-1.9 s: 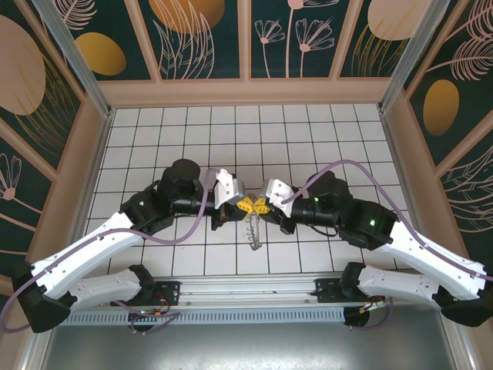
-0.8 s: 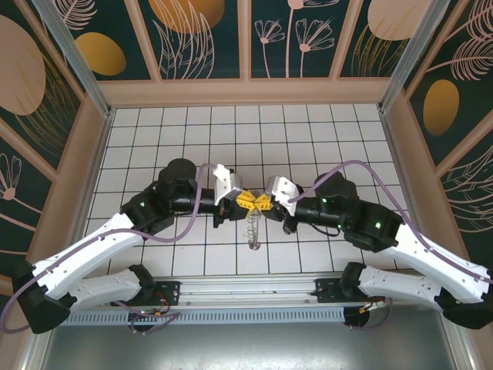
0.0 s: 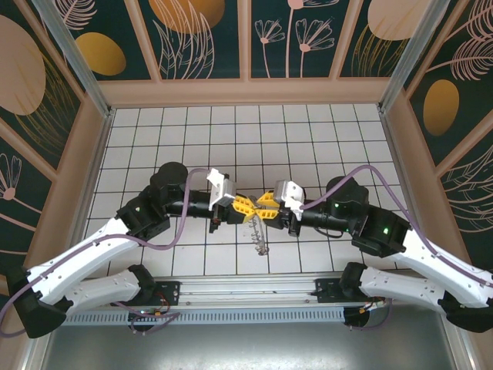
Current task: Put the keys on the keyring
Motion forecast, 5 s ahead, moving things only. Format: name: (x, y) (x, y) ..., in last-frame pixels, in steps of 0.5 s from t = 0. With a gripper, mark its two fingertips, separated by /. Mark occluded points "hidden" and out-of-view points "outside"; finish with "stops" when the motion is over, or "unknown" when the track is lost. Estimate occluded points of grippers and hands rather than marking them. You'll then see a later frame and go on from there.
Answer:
black-headed key: (260, 210) (261, 224) (262, 223) (263, 221) (263, 220) (261, 219) (257, 210) (261, 204) stops
robot's right gripper: (255, 211)/(257, 203) (255, 208)/(255, 208) (253, 206)/(253, 206) (254, 209)/(255, 205) (254, 210)/(255, 203) (253, 204)/(253, 204) (253, 207)/(253, 207) (254, 208)/(256, 201) (263, 213)/(266, 203) (263, 213)/(265, 204) (267, 207)/(269, 199)

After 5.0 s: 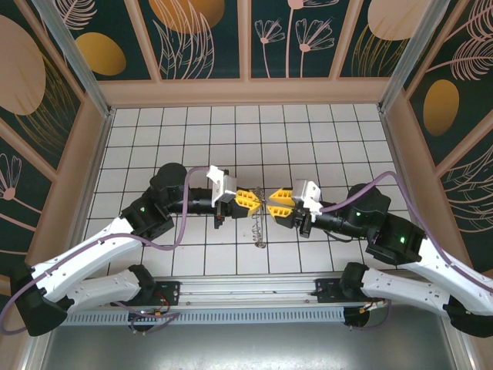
robot's right gripper: (267, 207)/(269, 199) (263, 206)/(264, 199) (266, 199)/(266, 199) (265, 200)/(265, 200) (266, 201)/(266, 201) (273, 209)/(278, 198) (259, 211)/(262, 199) (258, 205)/(258, 205) stops

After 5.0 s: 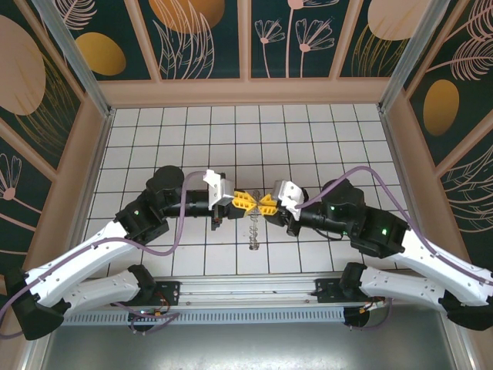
metal disc with keyrings: (255, 220) (250, 218) (249, 218) (254, 219) (252, 216) (251, 220) (254, 216) (263, 220) (246, 196) (253, 199) (271, 175)
black-headed key: (261, 207) (261, 210) (263, 206) (263, 205) (262, 203) (261, 207) (262, 205) (260, 204) (249, 190) (255, 190) hidden
yellow-headed key: (249, 210) (250, 210) (251, 210) (252, 210) (252, 207) (250, 211) (250, 210) (250, 209) (241, 192) (248, 193) hidden
robot's left gripper: (256, 203)/(256, 203) (259, 203)/(259, 203) (259, 203)/(259, 203) (260, 203)/(260, 203) (259, 197)/(259, 197) (257, 204)/(257, 204) (258, 202)/(258, 202) (257, 201)/(257, 201) (245, 182)/(245, 182) (255, 179)/(255, 179) (278, 161)/(278, 161)
robot's right gripper: (259, 207)/(260, 204) (261, 209)/(263, 203) (261, 207)/(261, 206) (261, 207)/(261, 207) (260, 204)/(260, 204) (260, 208)/(260, 206) (260, 209)/(262, 201) (268, 214)/(272, 202) (269, 197)/(284, 177) (272, 189)/(297, 171) (295, 178)/(325, 167)

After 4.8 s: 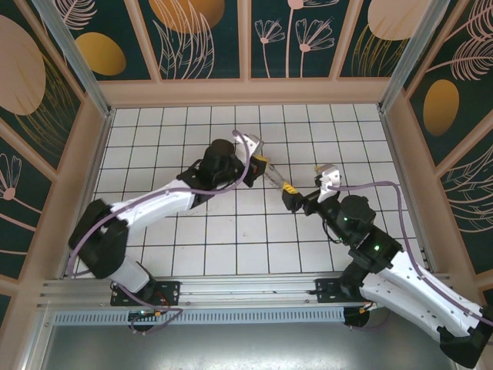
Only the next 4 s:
metal disc with keyrings: (270, 173) (272, 179) (267, 191) (264, 198) stops
robot's left gripper: (267, 162)/(267, 162) (276, 170)/(276, 170) (254, 201)/(254, 201) (247, 204)/(251, 207) (216, 173)/(240, 184) (154, 168)/(182, 163) (132, 165)/(160, 156) (127, 163)/(156, 155) (125, 170)/(152, 163)
robot's right gripper: (286, 183)/(314, 169) (294, 178)/(324, 167) (290, 174)/(320, 164) (294, 175)/(324, 166) (303, 174)/(333, 168) (327, 176)/(355, 179) (336, 175)/(363, 179) (335, 168)/(361, 172) (338, 165)/(364, 172)

